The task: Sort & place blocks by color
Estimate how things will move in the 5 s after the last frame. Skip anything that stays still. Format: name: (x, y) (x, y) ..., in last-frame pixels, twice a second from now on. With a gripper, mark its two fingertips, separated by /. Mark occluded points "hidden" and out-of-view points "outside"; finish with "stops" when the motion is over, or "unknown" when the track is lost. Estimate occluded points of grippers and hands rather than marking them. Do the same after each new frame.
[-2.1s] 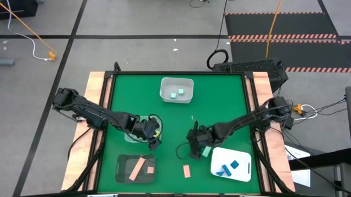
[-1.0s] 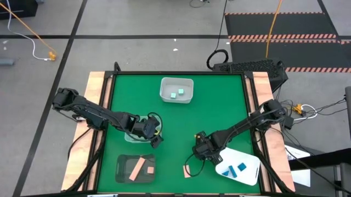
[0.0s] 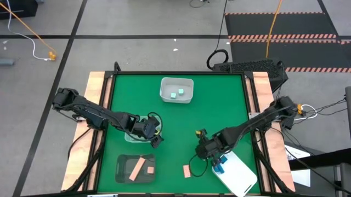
long mint block: hidden (182, 117) (182, 85) (185, 72) (180, 74) (176, 73) (174, 73) (172, 73) (173, 78) (174, 84) (176, 89)
robot's left gripper: (157, 132)/(163, 140) (158, 132)/(163, 140) (166, 121)/(171, 130) (177, 100)/(181, 109) (170, 83)/(177, 93) (169, 74)/(177, 81) (169, 71)/(176, 79) (173, 74)/(174, 76) (169, 77)/(171, 78) (172, 85)/(173, 86) (173, 90)/(175, 91)
robot's right gripper: (202, 152)/(200, 148) (179, 117)/(181, 113) (178, 88)/(181, 86) (184, 72)/(188, 71) (178, 77)/(180, 75) (175, 73)/(177, 71) (172, 77)/(174, 73) (170, 77)/(172, 74) (185, 83)/(189, 78) (194, 99)/(198, 94) (192, 114)/(194, 110)

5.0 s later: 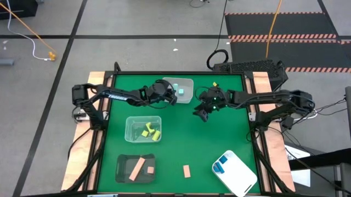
pink rectangular block: (186, 171) (186, 171) (186, 171) (186, 171) (186, 171) (186, 171) (186, 171) hidden hidden hidden (176, 163)
robot's left gripper: (173, 90)/(175, 91) (174, 90)/(178, 91) (182, 118)/(183, 121) (177, 142)/(178, 146) (175, 143)/(176, 146) (176, 140)/(177, 144) (172, 151)/(172, 156) stops
robot's right gripper: (192, 113)/(194, 110) (187, 123)/(188, 118) (188, 147)/(189, 140) (184, 160)/(182, 153) (184, 146)/(189, 142) (187, 157)/(192, 155) (183, 159)/(188, 158) (180, 167)/(185, 165) (184, 164)/(189, 162) (184, 166)/(188, 164) (177, 167)/(181, 164)

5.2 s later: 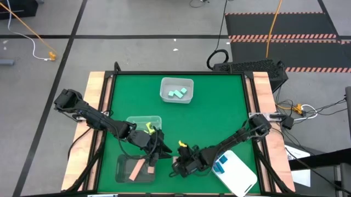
pink rectangular block: (176, 163) (177, 160) (178, 160) (178, 160) (178, 160) (177, 161) (176, 160) (177, 154) (181, 143) (180, 140) (178, 141)
robot's left gripper: (171, 152)/(171, 157) (171, 152)/(171, 157) (169, 157)/(169, 162) (159, 174)/(158, 179) (158, 177)/(158, 181) (160, 174)/(159, 179) (162, 171)/(162, 175) (164, 167)/(164, 171) (170, 150)/(172, 153) (175, 135)/(177, 137) (176, 136)/(177, 136)
robot's right gripper: (176, 159)/(180, 156) (175, 148)/(179, 145) (180, 154)/(181, 145) (182, 168)/(175, 162) (179, 164)/(172, 158) (179, 163)/(173, 157) (180, 163)/(175, 157) (181, 157)/(180, 154) (182, 142)/(182, 138) (177, 140)/(177, 136) (175, 140)/(175, 134)

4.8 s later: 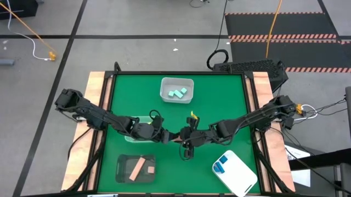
pink rectangular block: (179, 141) (176, 142) (154, 166) (132, 170) hidden hidden hidden hidden hidden hidden hidden
blue cube: (223, 160) (223, 160) hidden (223, 160) (223, 160) (223, 160) (225, 160) (219, 163) (216, 165) (216, 167) (216, 168)
blue triangular block: (216, 169) (216, 169) (216, 169) (216, 169) (216, 169) (216, 169) (219, 170) (218, 174) stops
robot's left gripper: (175, 135)/(178, 136) (176, 137)/(177, 138) (159, 166)/(160, 166) (128, 165)/(129, 166) (125, 165)/(130, 169) (129, 171)/(134, 175) (138, 173)/(142, 177) (142, 172)/(144, 176) (145, 167)/(149, 171) (146, 166)/(150, 170) (147, 165)/(150, 168)
robot's right gripper: (175, 140)/(175, 135) (180, 145)/(181, 133) (213, 162)/(217, 152) (225, 165)/(231, 155) (231, 162)/(237, 153) (236, 159)/(242, 151) (235, 157)/(236, 157) (227, 159)/(227, 159) (221, 157)/(221, 157) (220, 161)/(220, 161) (223, 167)/(222, 161)

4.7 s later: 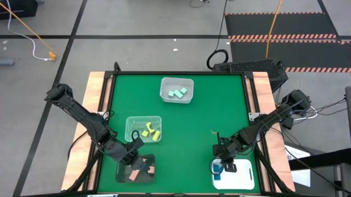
robot's left gripper: (146, 166)/(150, 170) (150, 164)/(151, 169) (144, 137)/(142, 146) (128, 115)/(127, 124) (122, 105)/(121, 113) (128, 108)/(128, 116) (137, 113)/(138, 120) (141, 114)/(142, 121) stops
robot's right gripper: (221, 163)/(220, 161) (224, 166)/(223, 159) (216, 137)/(215, 129) (214, 115)/(215, 107) (207, 106)/(209, 99) (210, 106)/(211, 100) (210, 109)/(212, 104) stops

